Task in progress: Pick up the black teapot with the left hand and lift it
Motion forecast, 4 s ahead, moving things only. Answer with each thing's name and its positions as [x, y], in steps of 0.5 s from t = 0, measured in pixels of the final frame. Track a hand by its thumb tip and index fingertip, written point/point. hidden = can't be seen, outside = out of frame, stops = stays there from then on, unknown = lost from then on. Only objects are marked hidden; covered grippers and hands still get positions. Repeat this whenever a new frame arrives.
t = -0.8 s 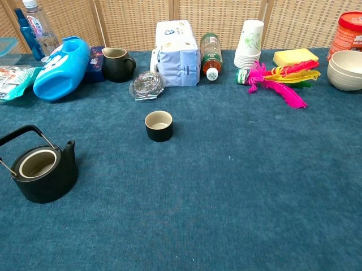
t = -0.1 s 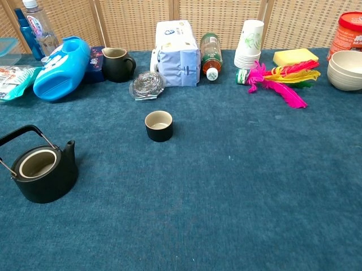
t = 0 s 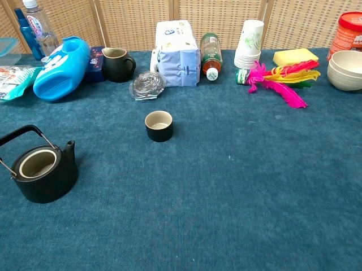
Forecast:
black teapot: [43, 169] [43, 169] [43, 169] [42, 173] [40, 163] [43, 135] [59, 110] [77, 99] [79, 103]
left robot hand: outside outside [11, 151]/[51, 114] [23, 143]/[53, 130] [31, 124]/[49, 129] [39, 96]/[48, 109] [60, 77]/[64, 92] [79, 73]/[83, 87] [80, 81]/[83, 94]

